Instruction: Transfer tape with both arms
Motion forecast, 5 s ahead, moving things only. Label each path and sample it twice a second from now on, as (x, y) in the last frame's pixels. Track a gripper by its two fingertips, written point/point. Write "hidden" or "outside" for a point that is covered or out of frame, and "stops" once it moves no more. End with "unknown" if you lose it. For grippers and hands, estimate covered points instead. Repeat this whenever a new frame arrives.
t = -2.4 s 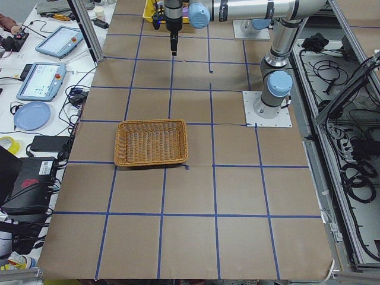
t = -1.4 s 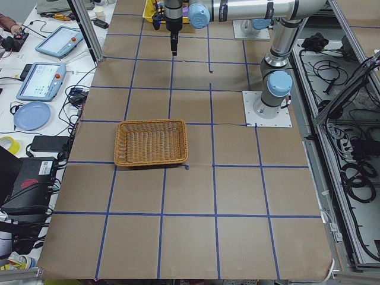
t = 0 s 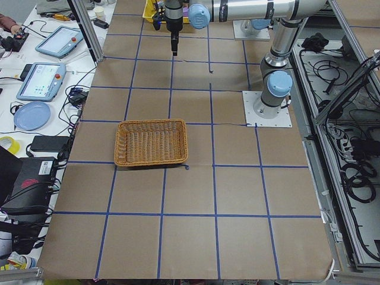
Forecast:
robot's right gripper: outside outside outside outside (173, 0)/outside (173, 5)/outside (173, 7)/(171, 4) (170, 1)/outside outside (159, 8)/(158, 7) (153, 31)/(152, 29)

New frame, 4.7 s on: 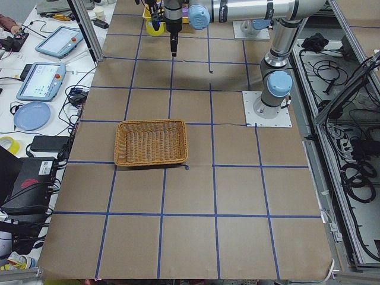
yellow tape roll: (155, 27) (153, 40) (151, 54) (150, 56) (150, 56) (150, 56) (150, 56) (150, 56) (150, 56) (151, 57) (147, 63)
robot's left gripper: (175, 57)/(175, 45) (175, 57)/(175, 45) (175, 57)/(175, 45) (174, 57)/(175, 45) (165, 50)/(166, 38) (159, 44)/(162, 31) (153, 51)/(158, 39) (145, 58)/(150, 47) (143, 64)/(147, 53) (145, 67)/(148, 56) (146, 63)/(147, 61)
robot's right gripper: (156, 18)/(156, 16) (151, 41)/(151, 39) (151, 51)/(151, 49) (152, 46)/(153, 39) (159, 21)/(160, 13) outside outside stops

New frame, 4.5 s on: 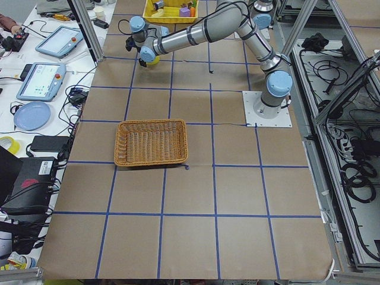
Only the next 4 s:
yellow tape roll: (151, 57) (147, 62) (143, 68) (142, 82) (147, 110) (155, 139) (154, 143) stops
robot's left gripper: (145, 67)/(148, 56) (147, 63)/(147, 60) (141, 72)/(142, 70) (136, 90)/(137, 87) (143, 124)/(144, 120) (151, 149)/(152, 145) (146, 151)/(149, 141) (142, 119)/(145, 105) (153, 72)/(154, 59)

